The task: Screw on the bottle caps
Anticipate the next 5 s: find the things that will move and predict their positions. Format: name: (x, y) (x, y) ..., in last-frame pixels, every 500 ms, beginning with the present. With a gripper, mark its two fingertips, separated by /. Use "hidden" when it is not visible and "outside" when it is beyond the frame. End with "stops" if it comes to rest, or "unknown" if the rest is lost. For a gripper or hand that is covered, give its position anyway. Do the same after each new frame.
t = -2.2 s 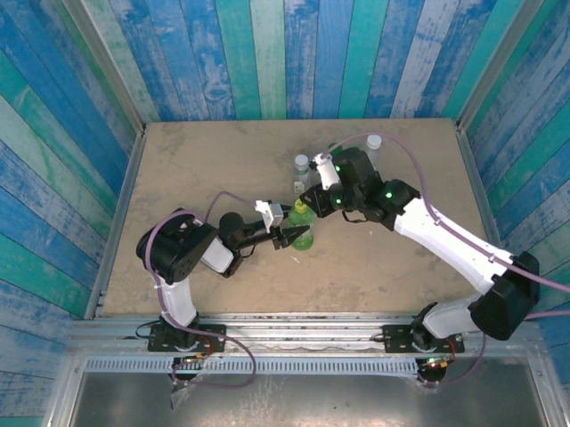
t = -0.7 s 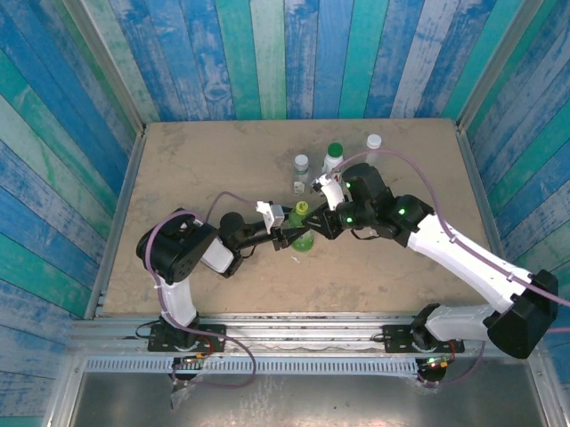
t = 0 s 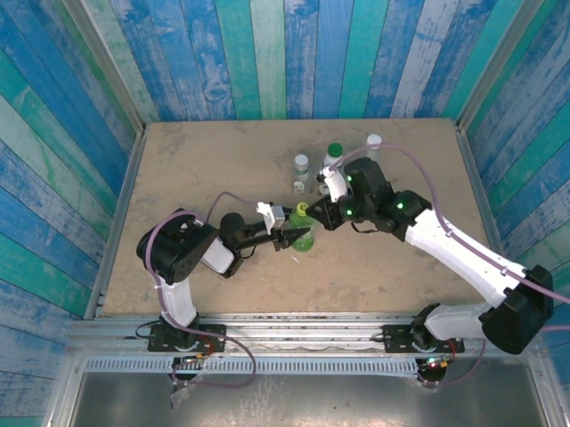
green plastic bottle: (302, 229) (300, 231) (295, 233) (292, 234) (289, 231) (287, 229) (287, 229) (288, 230) (289, 232) (288, 229) (287, 228)
yellow bottle cap: (303, 207) (306, 214) (308, 224) (308, 229) (304, 225) (303, 223) (303, 223) (304, 226) (305, 228) (304, 225) (303, 222)
robot's left gripper: (303, 212)/(309, 228) (302, 215)/(309, 233) (299, 224)/(304, 244) (298, 224)/(303, 245) (295, 220)/(301, 238) (293, 218)/(300, 237) (293, 218)/(300, 237) (294, 219)/(301, 239) (295, 221)/(301, 241) (293, 220)/(300, 239) (292, 217)/(300, 236)
robot's right gripper: (306, 212)/(309, 210) (315, 235)/(326, 214) (321, 238)/(318, 215) (309, 235)/(306, 221) (303, 229)/(305, 219) (302, 232)/(312, 213) (304, 230)/(302, 213) (303, 231)/(302, 221) (306, 238)/(305, 221) (303, 228)/(306, 218) (301, 226)/(315, 212)

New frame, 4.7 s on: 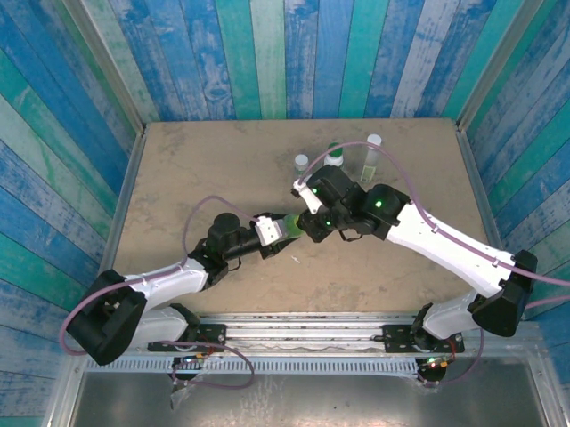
robot's right gripper: (299, 224)/(306, 218) (307, 224)/(316, 202) (303, 228)/(301, 212) (303, 226)/(303, 216) (297, 225)/(307, 214) (307, 228)/(307, 205) (306, 228)/(304, 216) (302, 223)/(306, 214) (302, 229)/(310, 214) (307, 228)/(306, 212) (306, 229)/(305, 222)

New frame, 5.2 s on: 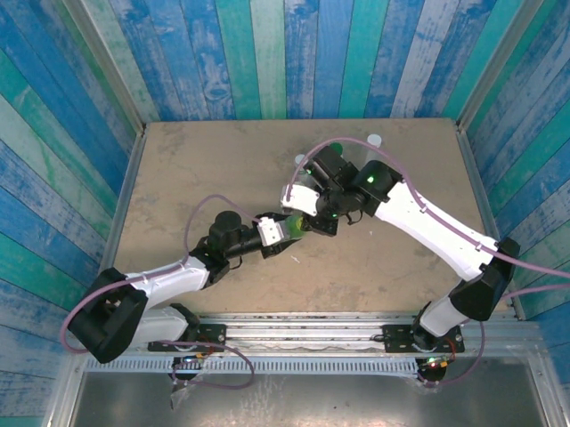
robot's right gripper: (303, 227)/(305, 219) (299, 231)/(308, 219) (305, 232)/(303, 216) (304, 230)/(302, 221) (298, 230)/(304, 225) (306, 237)/(309, 218) (301, 230)/(300, 222) (306, 231)/(306, 220) (305, 231)/(305, 221) (304, 233)/(307, 222) (304, 240)/(311, 219)

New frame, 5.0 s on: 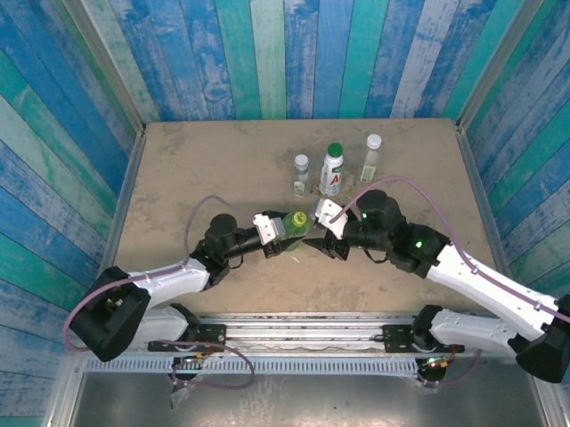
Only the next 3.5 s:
green plastic bottle: (293, 231) (295, 235) (310, 222) (313, 222) stops
yellow bottle cap: (299, 218) (299, 218) (313, 198) stops
robot's left gripper: (296, 217)/(303, 236) (298, 218)/(304, 238) (281, 213)/(298, 240) (276, 218)/(293, 243) (276, 215)/(294, 240) (227, 177)/(257, 191) (184, 196)/(214, 198) (180, 190)/(210, 188)
robot's right gripper: (304, 240)/(311, 219) (292, 224)/(295, 216) (306, 204)/(313, 198) (312, 199)/(320, 194) (307, 198)/(327, 184) (361, 183)/(397, 174) (390, 203)/(423, 201) (383, 191)/(414, 187)

